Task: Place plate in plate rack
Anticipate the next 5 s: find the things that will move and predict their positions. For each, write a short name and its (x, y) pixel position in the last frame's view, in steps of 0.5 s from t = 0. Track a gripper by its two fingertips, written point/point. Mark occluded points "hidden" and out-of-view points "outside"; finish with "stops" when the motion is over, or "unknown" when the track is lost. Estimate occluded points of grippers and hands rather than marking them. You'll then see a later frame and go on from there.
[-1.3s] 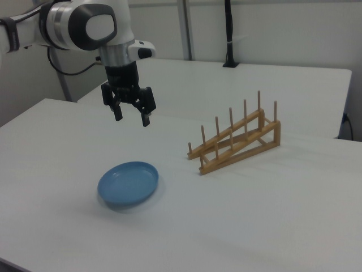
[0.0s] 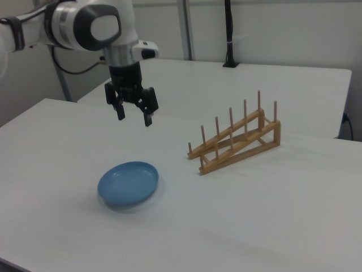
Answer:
blue plate: (128, 184) (128, 184) (128, 184) (129, 180) (130, 174) (143, 149) (170, 109) (192, 102) (214, 96) (217, 108) (218, 124)
gripper: (149, 125)/(124, 120) (159, 156)/(135, 152) (164, 176)/(144, 174) (163, 185)/(148, 183) (155, 182)/(152, 182) (166, 139)/(165, 139) (193, 92)/(192, 93) (219, 77)/(218, 78) (233, 84)/(232, 85) (236, 99)/(234, 100) (234, 111)/(233, 112)

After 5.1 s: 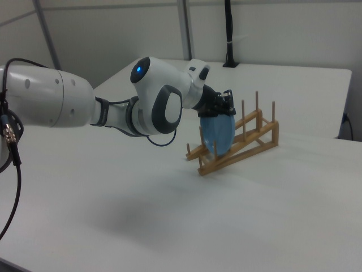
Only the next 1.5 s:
gripper: (234, 112)/(232, 113) (239, 107)/(219, 115) (197, 126)/(177, 125) (149, 137)/(129, 134)

